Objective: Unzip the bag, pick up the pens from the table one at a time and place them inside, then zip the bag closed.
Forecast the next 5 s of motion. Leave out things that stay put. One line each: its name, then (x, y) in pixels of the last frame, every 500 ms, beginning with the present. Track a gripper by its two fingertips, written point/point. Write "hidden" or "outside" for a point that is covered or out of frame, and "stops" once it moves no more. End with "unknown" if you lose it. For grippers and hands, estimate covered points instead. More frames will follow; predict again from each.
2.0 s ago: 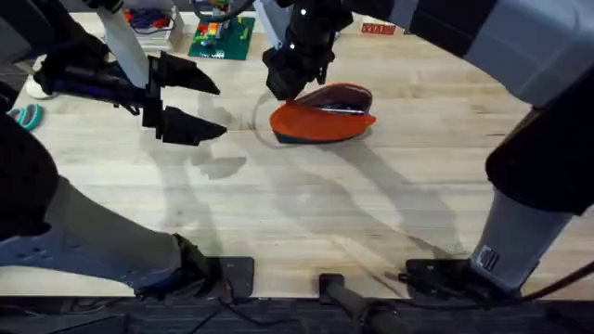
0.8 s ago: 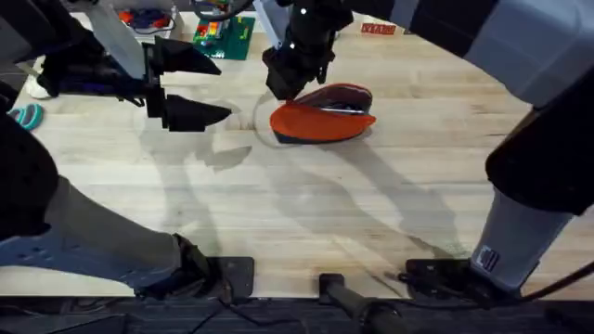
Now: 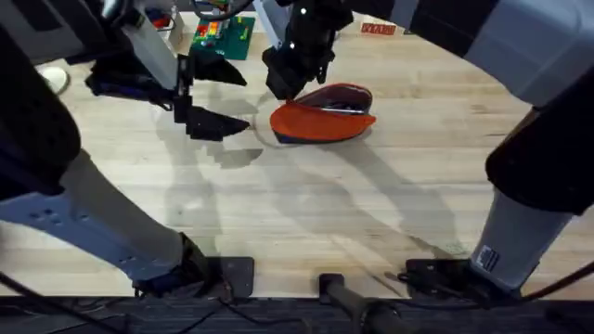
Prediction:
robot's left gripper: (245, 83)/(247, 118) (268, 96)/(267, 129) (284, 97)/(280, 132) (285, 97)/(281, 132) (284, 113)/(283, 113) stops
robot's right gripper: (287, 94)/(287, 94) (286, 94)/(287, 94) (286, 94)/(287, 94) (286, 94)/(287, 94) (286, 94)/(287, 94) (288, 93)/(288, 92) (300, 89)/(301, 89) (311, 84)/(311, 84) (334, 70)/(334, 70) (334, 70)/(334, 70) (321, 64)/(359, 47)

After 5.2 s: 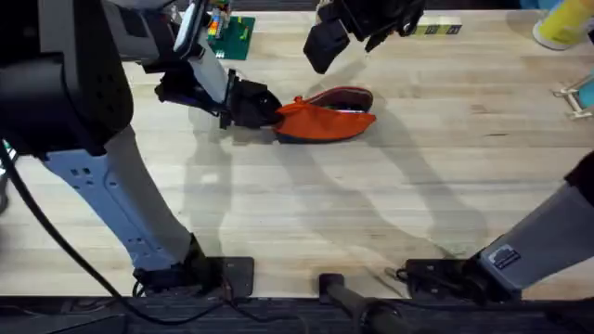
robot's right gripper: (323, 66)/(365, 46) (303, 76)/(345, 51) (293, 82)/(334, 56) (282, 93)/(320, 69) (279, 104)/(316, 84) (280, 102)/(312, 85) (281, 104)/(311, 88) (283, 107)/(305, 96) (289, 105)/(290, 105) (290, 104)/(290, 104) (294, 101)/(294, 101)

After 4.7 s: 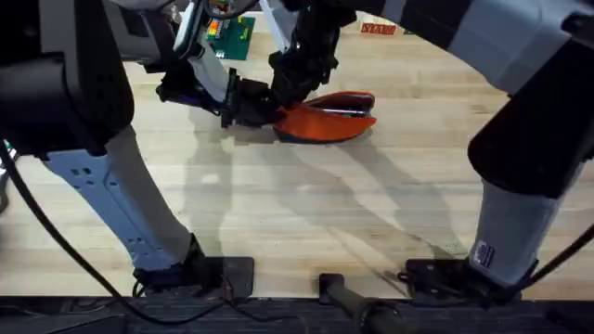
robot's right gripper: (292, 102)/(292, 102) (295, 93)/(295, 93) (302, 87)/(302, 87) (307, 89)/(308, 89) (330, 85)/(330, 85) (351, 81)/(351, 81) (365, 78)/(365, 78) (379, 76)/(380, 75) (410, 68)/(410, 68) (426, 68)/(426, 68) (426, 68)/(426, 68)

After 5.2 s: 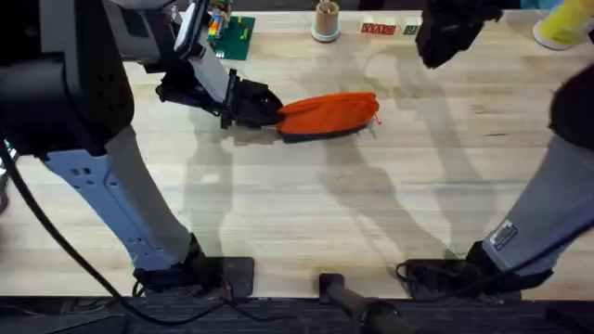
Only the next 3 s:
robot's left gripper: (284, 113)/(284, 113) (286, 96)/(282, 131) (284, 93)/(281, 129) (250, 74)/(254, 101) (247, 62)/(252, 79) (251, 71)/(253, 82) (237, 58)/(242, 80)
robot's right gripper: (431, 64)/(431, 63) (427, 38)/(487, 34) (420, 22)/(486, 13) (414, 29)/(482, 15) stops

